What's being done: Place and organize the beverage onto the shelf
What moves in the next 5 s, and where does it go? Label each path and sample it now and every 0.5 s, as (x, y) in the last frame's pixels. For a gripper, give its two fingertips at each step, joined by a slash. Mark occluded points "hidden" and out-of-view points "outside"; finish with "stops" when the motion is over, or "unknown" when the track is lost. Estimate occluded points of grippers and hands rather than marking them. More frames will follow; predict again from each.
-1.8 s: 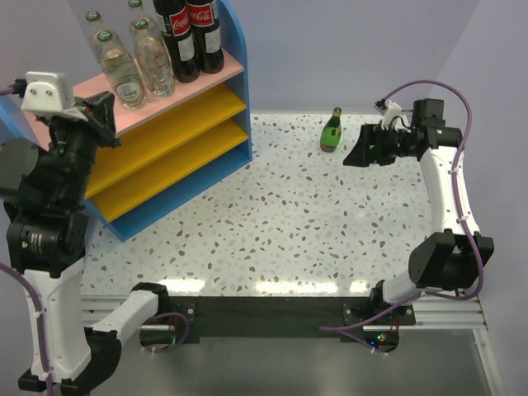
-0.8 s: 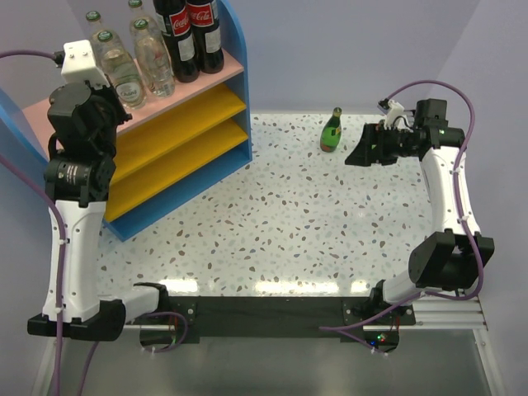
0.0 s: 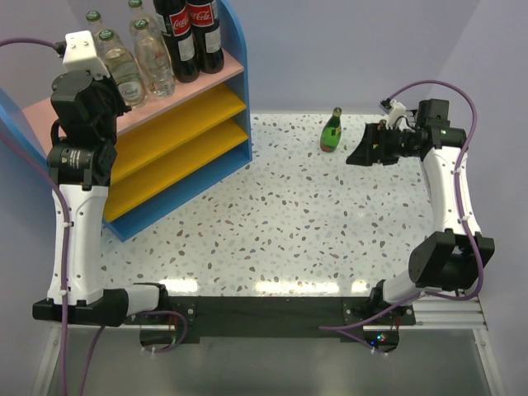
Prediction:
green bottle with yellow label: (373, 144) (373, 144) (373, 144) (373, 144) (373, 144) (372, 144) (357, 173) (324, 205) (300, 225) (297, 225) (275, 217)
robot's left gripper: (111, 85)/(111, 85) (96, 89)/(102, 88) (159, 147)/(188, 153) (210, 196)/(232, 206) (217, 203)/(241, 211) (215, 202)/(240, 208) (261, 205)/(280, 228) (287, 205)/(303, 231) (291, 211)/(308, 235) (293, 213)/(307, 230) (273, 218)/(289, 235)
robot's right gripper: (347, 161)/(364, 159) (348, 163)/(365, 159) (353, 144)/(373, 137) (367, 130)/(394, 125) (370, 125)/(394, 123) (375, 125)/(383, 124) (361, 150)/(368, 147) (303, 200)/(307, 194) (297, 203)/(301, 197) (297, 204)/(302, 198) (293, 209)/(304, 186)

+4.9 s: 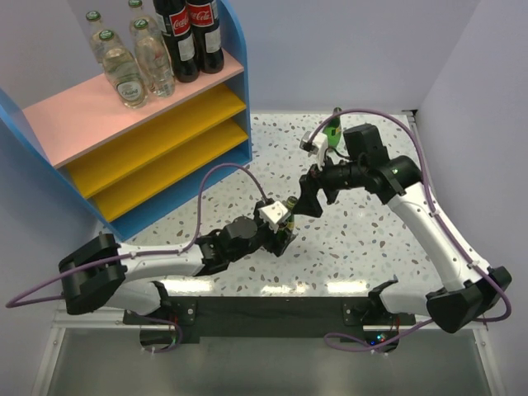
green bottle with yellow label: (283, 224) (226, 177) (183, 138) (205, 72) (159, 37) (94, 38) hidden hidden (91, 28) (61, 32) (34, 39)
robot's left gripper: (279, 217)/(295, 234) (228, 189)/(251, 202) (170, 135)/(204, 143) (201, 67)/(239, 81) (137, 23)/(184, 27) (36, 26)/(90, 16) (33, 32)/(86, 19) (43, 26)/(95, 12) (60, 14)/(108, 3) (17, 15)/outside outside/(36, 24)
robot's right gripper: (293, 210)/(304, 189) (312, 184)/(329, 165) (317, 180)/(336, 163) (318, 179)/(338, 162) stops

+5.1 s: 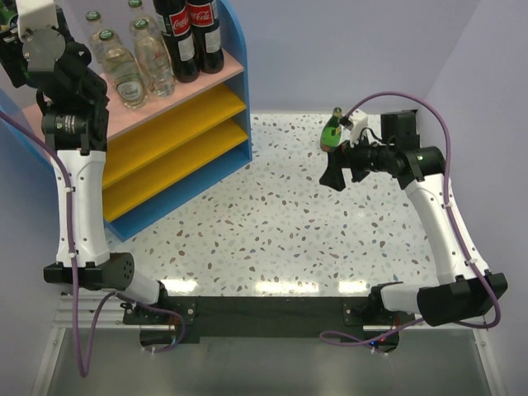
green bottle with yellow label: (31, 44) (42, 65) hidden hidden (46, 76) stops
green bottle with red label: (331, 132) (331, 132) (331, 132) (331, 132) (331, 132) (331, 132) (331, 132) (331, 132) (331, 132) (330, 133) (329, 169)
robot's left gripper: outside/(35, 35) (18, 74)/(51, 60) (30, 87)/(60, 73) (28, 88)/(61, 72) (4, 67)/(46, 44) outside/(28, 9) (97, 96)/(141, 102) (160, 177)/(188, 184) (171, 197)/(196, 203) (178, 196)/(200, 202) (249, 207)/(269, 224)
robot's right gripper: (321, 181)/(341, 165) (322, 179)/(342, 164) (322, 178)/(343, 163) (322, 178)/(343, 163) (322, 178)/(343, 163) (324, 176)/(345, 159) (327, 153)/(353, 142) (326, 129)/(352, 123) (325, 121)/(343, 117) (329, 116)/(337, 114) (333, 151)/(339, 147)

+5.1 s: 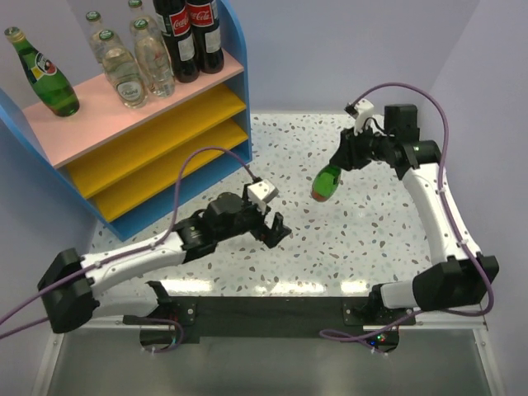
green bottle with red label: (328, 179) (315, 210) (313, 210) (289, 190) (258, 164) (239, 88) (190, 42) (118, 34) (64, 46) (57, 62) (58, 80)
robot's left gripper: (270, 209)/(290, 229) (306, 195)/(328, 215) (303, 203)/(320, 219) (286, 205)/(304, 221) (242, 165)/(266, 177) (222, 90)/(255, 98) (172, 41)/(212, 40) (89, 29)/(134, 18) (36, 48)/(78, 31) (23, 73)/(62, 55) (38, 95)/(72, 81)
robot's right gripper: (330, 161)/(337, 157) (319, 188)/(324, 185) (316, 187)/(322, 184) (312, 185)/(328, 174) (322, 169)/(344, 157) (329, 165)/(353, 155) (332, 164)/(357, 154) stops

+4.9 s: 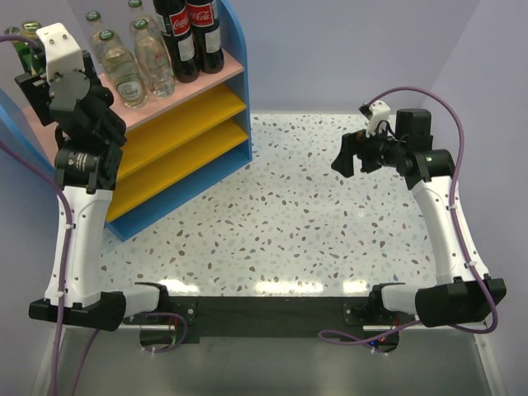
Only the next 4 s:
green bottle with red label: (57, 78) (61, 89) (61, 96) (59, 98) (59, 98) hidden (59, 98) stops
robot's left gripper: (32, 91)/(67, 77) (45, 103)/(78, 90) (44, 111)/(75, 96) (43, 112)/(74, 96) (40, 110)/(76, 91) (27, 95)/(69, 72) (3, 80)/(52, 55) (62, 114)/(114, 115) (159, 183)/(189, 197)
robot's right gripper: (333, 165)/(357, 155) (333, 166)/(358, 157) (333, 167)/(358, 158) (333, 168)/(358, 159) (334, 168)/(359, 159) (334, 168)/(359, 158) (335, 167)/(359, 157) (344, 157)/(372, 145) (374, 145)/(411, 146)

